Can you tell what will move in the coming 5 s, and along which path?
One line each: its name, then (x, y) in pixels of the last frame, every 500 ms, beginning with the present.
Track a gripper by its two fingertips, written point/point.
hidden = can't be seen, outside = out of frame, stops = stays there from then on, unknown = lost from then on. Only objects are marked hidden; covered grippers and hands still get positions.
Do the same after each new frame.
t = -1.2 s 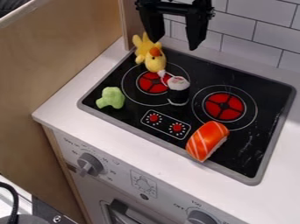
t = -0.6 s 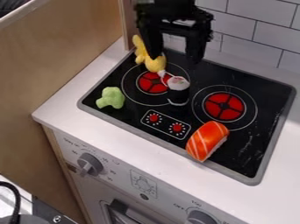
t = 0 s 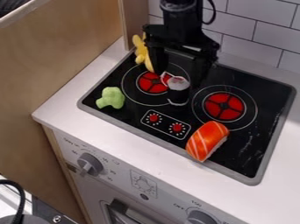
black and white plush sushi roll: (178, 91) (178, 91) (175, 92) (174, 82) (174, 65) (207, 58) (228, 60) (230, 75) (230, 78) stops
black robot gripper: (159, 75)/(196, 86) (157, 84)/(192, 96) (157, 95)/(186, 105) (161, 90)/(184, 97) (163, 76)/(186, 81) (194, 69)/(218, 74) (212, 70)/(240, 75) (212, 82)/(244, 88) (205, 84)/(240, 91) (196, 83)/(234, 91) (187, 82)/(228, 91)

